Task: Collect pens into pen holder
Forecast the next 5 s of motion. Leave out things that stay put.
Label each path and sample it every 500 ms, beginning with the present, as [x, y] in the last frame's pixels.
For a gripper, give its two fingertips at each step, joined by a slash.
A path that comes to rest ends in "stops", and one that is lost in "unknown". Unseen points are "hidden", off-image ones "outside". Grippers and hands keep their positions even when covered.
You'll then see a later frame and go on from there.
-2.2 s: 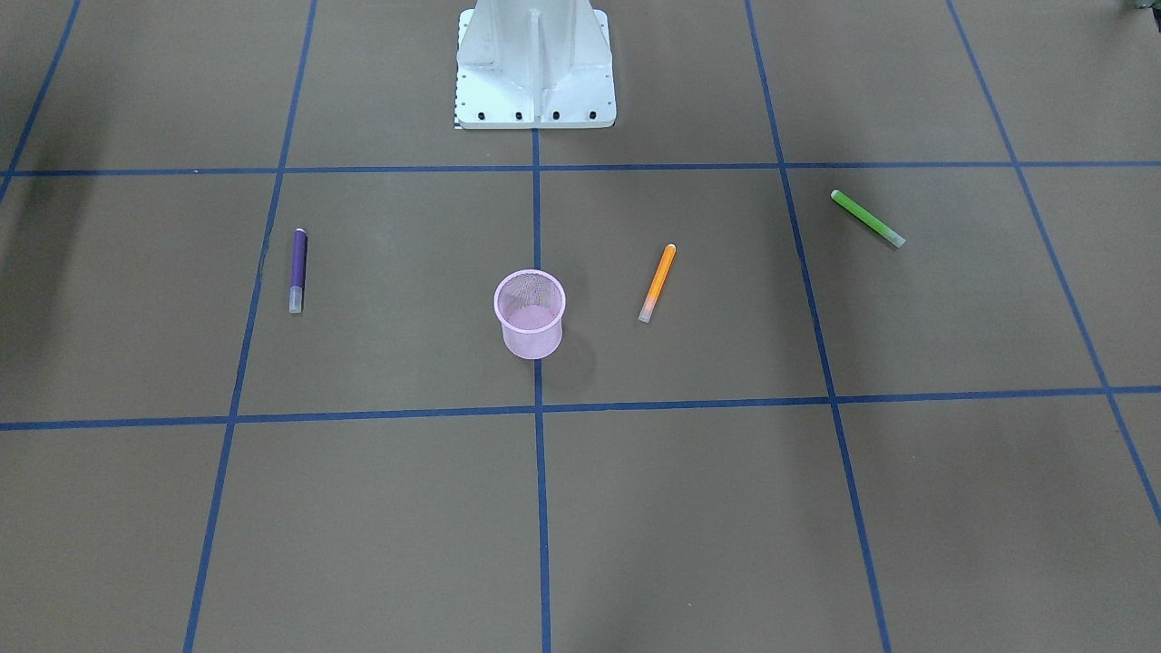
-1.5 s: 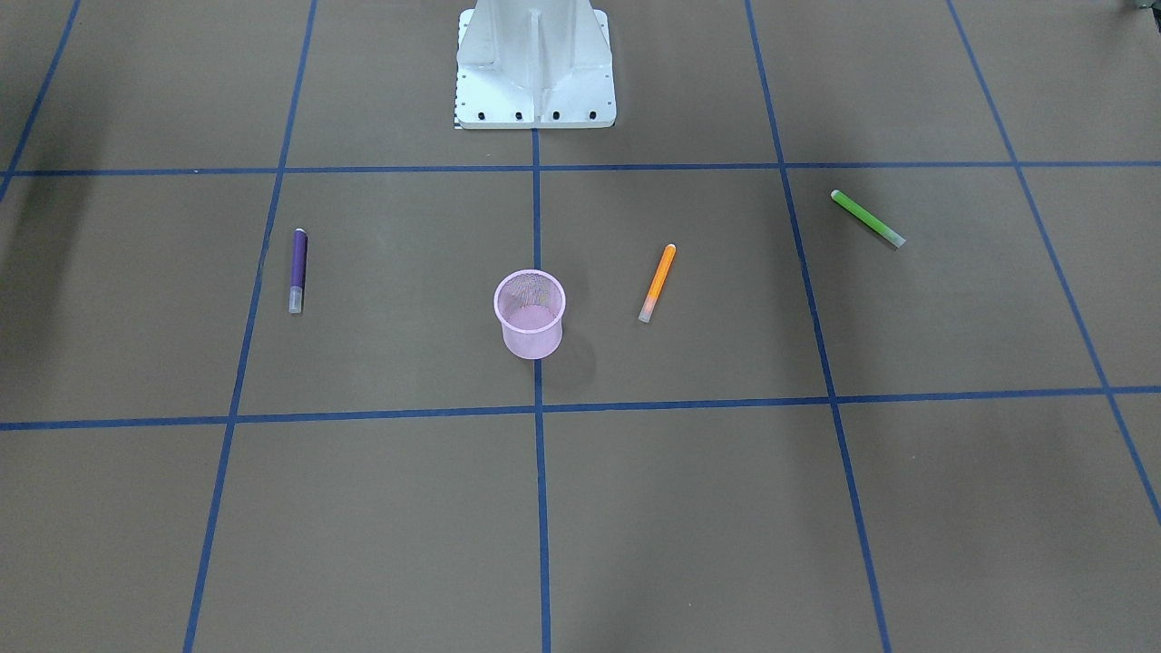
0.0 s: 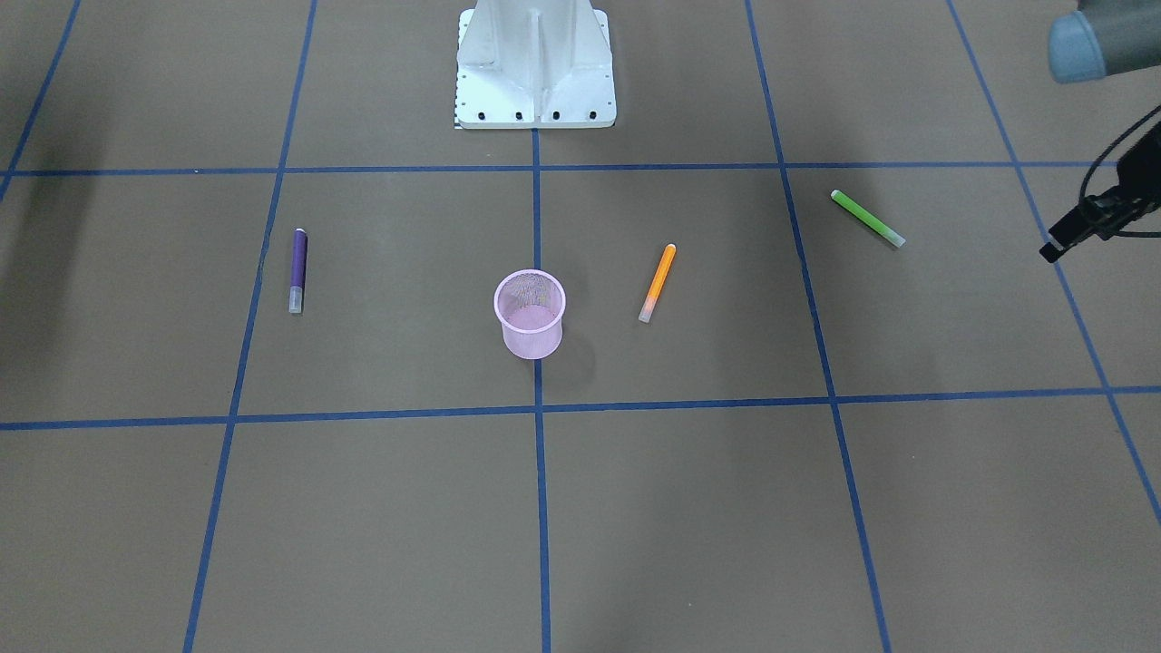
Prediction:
robot's left gripper: [1101, 240]/[1050, 259] [981, 198]/[939, 225] [929, 197]/[889, 226] [913, 216]/[872, 245] [908, 221]/[867, 249] [898, 227]/[867, 247] stops

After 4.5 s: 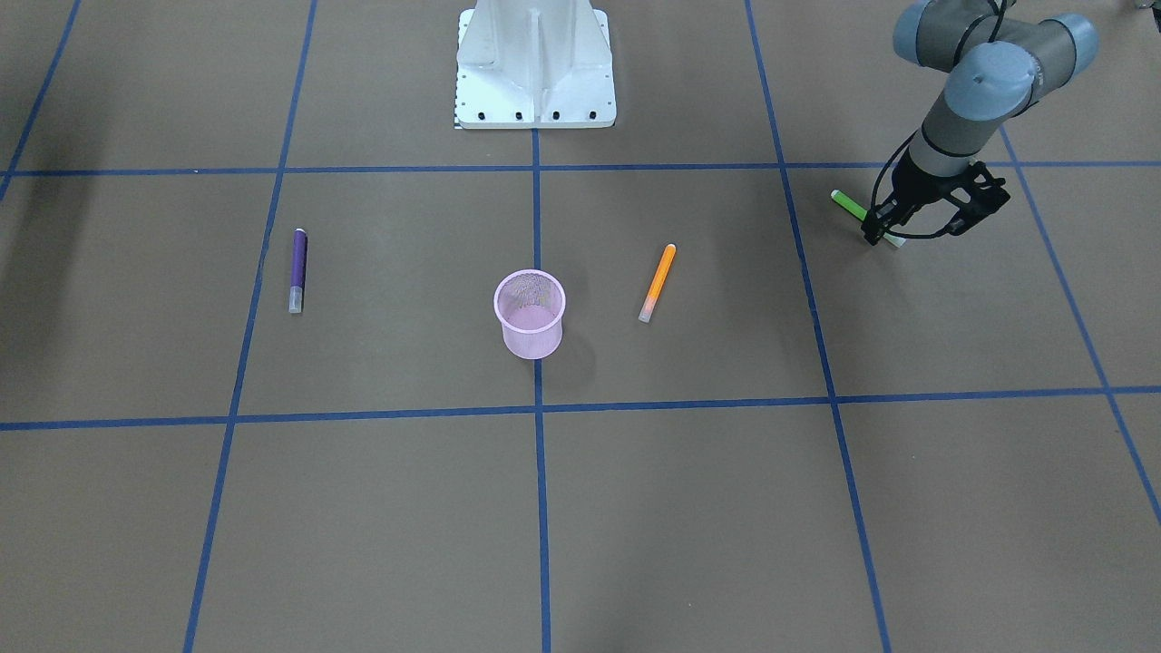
green pen: [867, 218] [867, 218] [867, 218] [867, 216] [866, 210] [860, 209] [822, 240] [785, 270] [745, 297] [695, 307] [657, 316]
robot's left gripper: [896, 224]/[869, 242] [895, 224]/[867, 242] [893, 225]/[869, 241] [884, 230]/[874, 236] [880, 223]/[872, 228] [881, 228]/[872, 231] [884, 269]/[871, 267] [850, 295]/[834, 291] [745, 319]/[729, 314] [675, 329]/[659, 323] [659, 336]/[643, 330]

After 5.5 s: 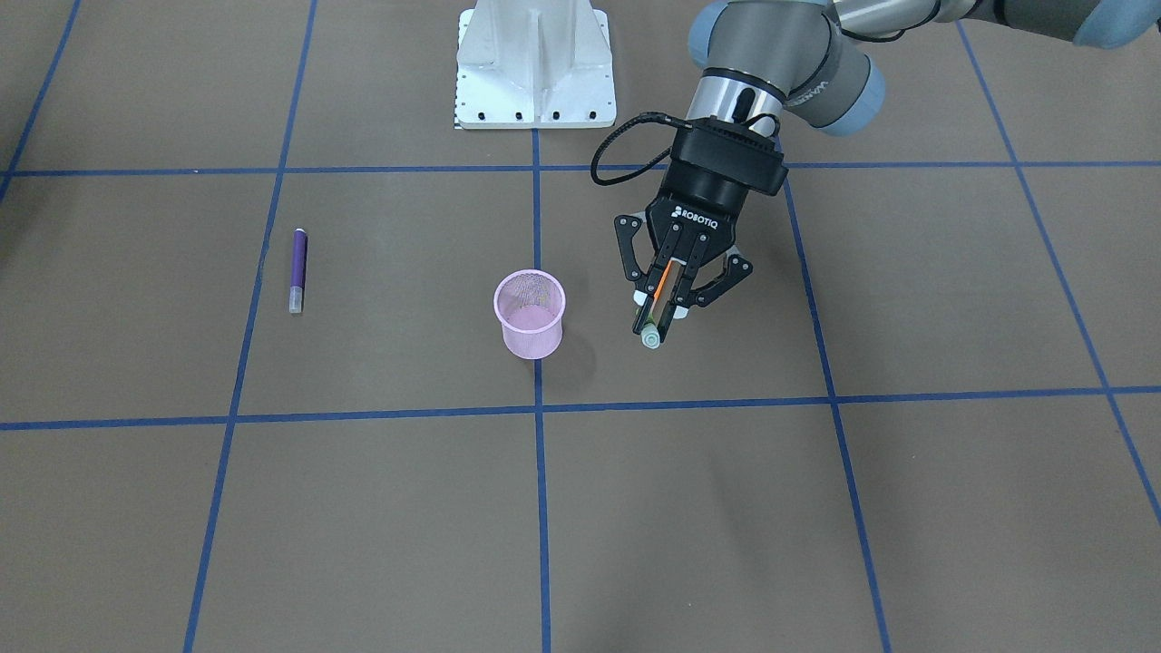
green pen: [651, 326] [652, 331] [654, 335] [655, 339] [656, 340] [656, 341] [656, 340] [654, 339] [616, 320] [563, 292] [532, 288]
robot's left gripper: [654, 344]/[638, 338] [656, 349]/[641, 343] [657, 353]/[642, 347] [658, 354]/[643, 349] [658, 355]/[643, 349] [659, 356]/[643, 350] [659, 356]/[643, 351] [658, 356]/[642, 350] [610, 329]/[596, 323] [551, 292]/[537, 285] [529, 307]/[516, 300]

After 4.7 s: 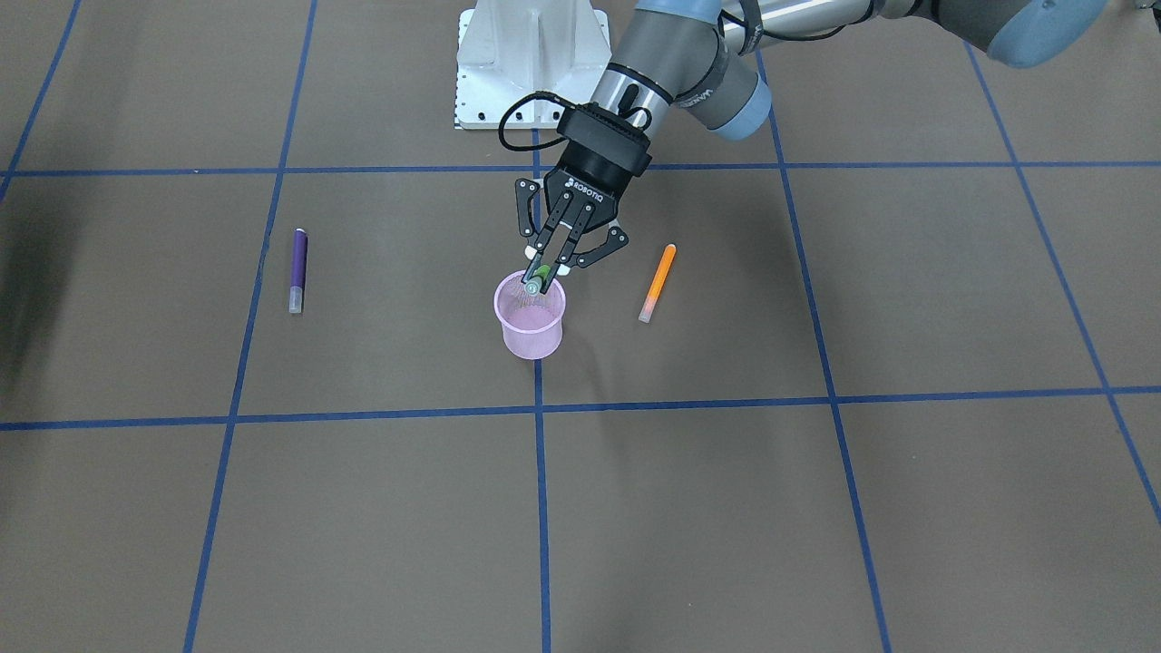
green pen: [539, 279] [527, 296] [528, 304] [530, 310] stops
robot's left gripper: [538, 294]/[525, 286] [523, 314]/[510, 307] [521, 320]/[509, 313] [523, 318]/[505, 308] [550, 320]/[489, 286] [586, 318]/[517, 282] [660, 281]/[588, 250] [679, 272]/[610, 248] [678, 283]/[615, 264] [673, 287]/[615, 271] [673, 295]/[622, 282]
robot's right gripper: outside outside outside outside outside outside outside [12, 408]/outside [180, 390]/[164, 401] [279, 363]/[266, 374] [321, 350]/[308, 361]

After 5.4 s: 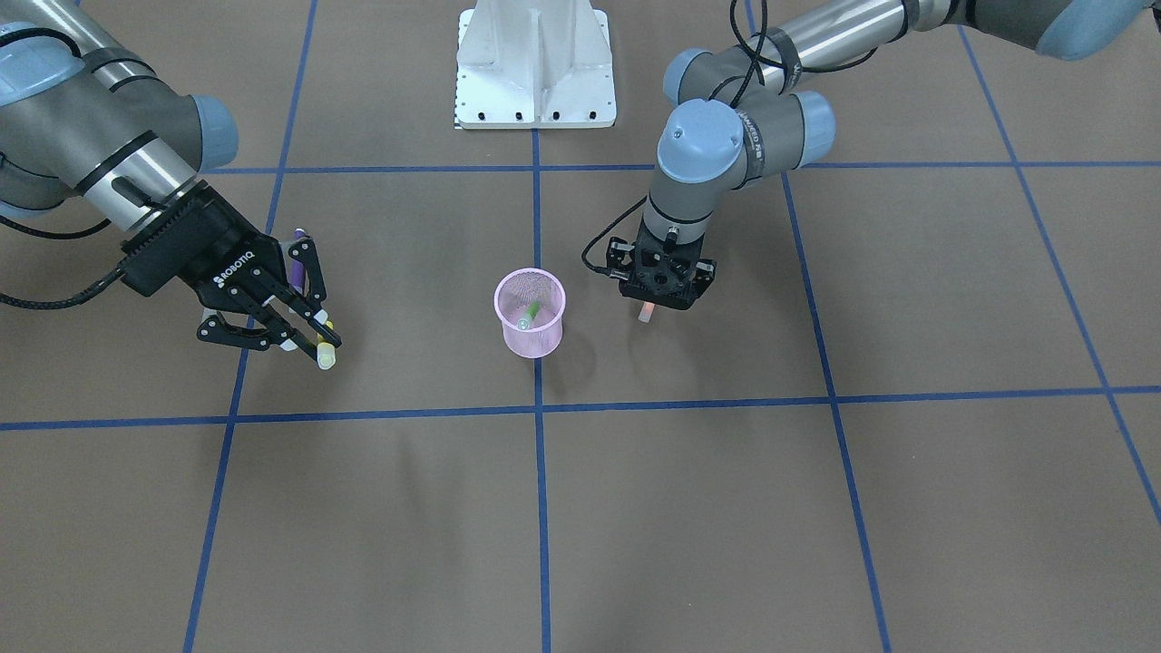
orange pen: [657, 283] [657, 283] [657, 282] [658, 282] [664, 284] [676, 291] [688, 298] [700, 303] [712, 308] stops
yellow pen: [325, 345] [333, 345] [337, 343] [340, 342] [365, 334] [416, 319] [466, 304] [503, 296] [535, 289] [541, 294] [542, 300]
robot's left gripper: [670, 304]/[625, 292] [669, 304]/[634, 296] [669, 304]/[639, 296] [658, 298]/[646, 295] [653, 290]/[642, 287] [667, 295]/[655, 292] [690, 313]/[676, 310] [714, 326]/[701, 322] stops
robot's right gripper: [336, 346]/[323, 357] [345, 345]/[333, 356] [349, 345]/[337, 356] [350, 344]/[338, 355] [357, 341]/[345, 353] [405, 333]/[393, 345] [473, 311]/[462, 322] [542, 273]/[531, 284] [556, 288]/[545, 298] [557, 295]/[547, 304] [559, 290]/[534, 312]

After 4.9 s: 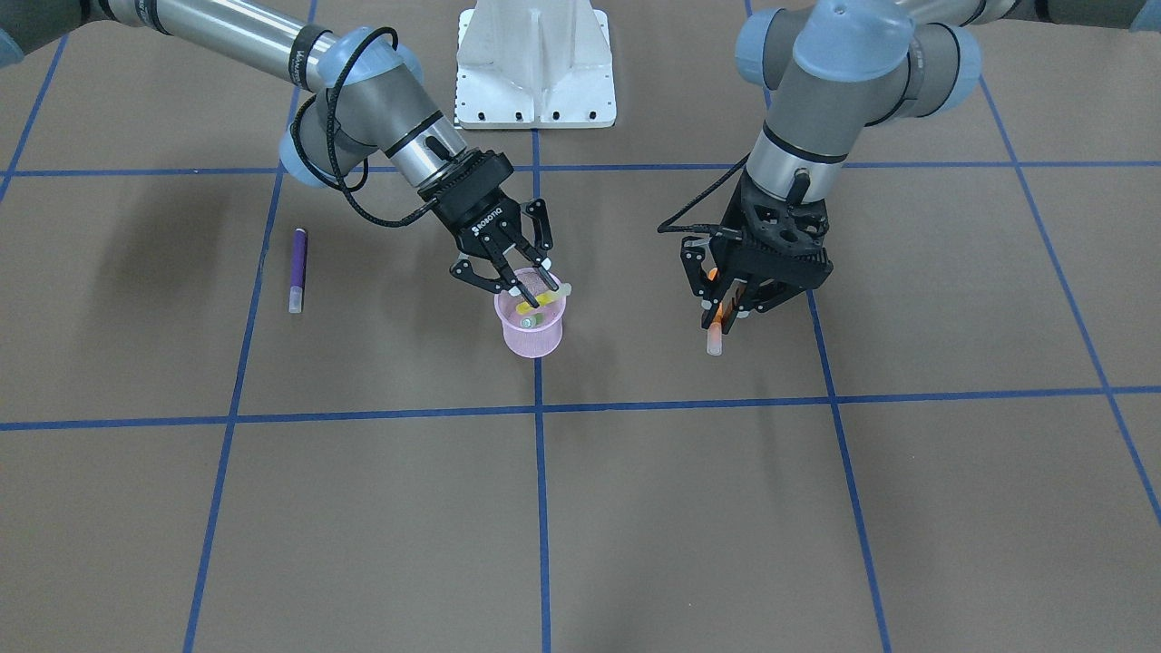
orange pen: [715, 310] [705, 310] [695, 310] [679, 305] [632, 305] [584, 306] [539, 307] stops
robot's left gripper: [720, 330]/[706, 326] [716, 327]/[702, 323] [702, 325]/[688, 320] [688, 320]/[673, 313] [641, 299]/[627, 291] [565, 278]/[552, 270] [544, 319]/[532, 311] stops
robot's right gripper: [555, 294]/[540, 307] [570, 273]/[519, 316] [528, 273]/[460, 313] [383, 301]/[302, 329] [270, 315]/[192, 320] [276, 304]/[203, 306] [330, 301]/[264, 302] [331, 302]/[267, 303] [331, 292]/[268, 293] [321, 286]/[267, 287] [319, 285]/[275, 285]

